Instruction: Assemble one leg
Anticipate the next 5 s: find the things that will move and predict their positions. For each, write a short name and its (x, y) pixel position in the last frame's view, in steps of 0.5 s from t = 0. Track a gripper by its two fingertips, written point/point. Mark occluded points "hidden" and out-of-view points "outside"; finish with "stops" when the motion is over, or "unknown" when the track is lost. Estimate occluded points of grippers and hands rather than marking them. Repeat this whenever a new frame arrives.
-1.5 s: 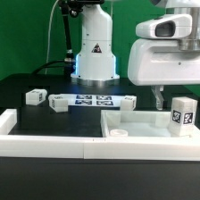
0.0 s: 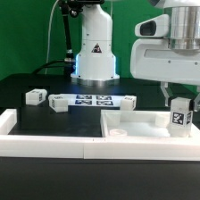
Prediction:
gripper: (175, 108)/(191, 110) (176, 108)/(193, 112) (168, 107)/outside (164, 109)/outside (166, 108)/(198, 106) (167, 108)/(195, 105) (174, 107)/(188, 106) (173, 106)/(190, 107) (176, 105)/(192, 108) (171, 105)/(197, 110) (166, 106)/outside

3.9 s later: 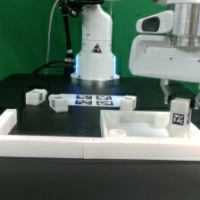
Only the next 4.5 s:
white table leg with markers: (180, 119) (181, 119) (182, 119) (183, 119) (183, 119) (182, 119) (179, 119) (176, 118) (173, 118) (170, 118)
white square tabletop: (145, 129) (145, 129) (145, 129) (146, 129) (146, 129) (145, 129) (142, 128) (140, 128) (139, 127) (137, 126)
gripper: (175, 105)/(191, 108) (176, 105)/(193, 109) (167, 106)/outside (166, 107)/outside (165, 109)/(194, 107) (170, 109)/(186, 107) (171, 108)/(186, 108) (170, 107)/(187, 109) (162, 106)/(178, 109) (153, 104)/(188, 112)

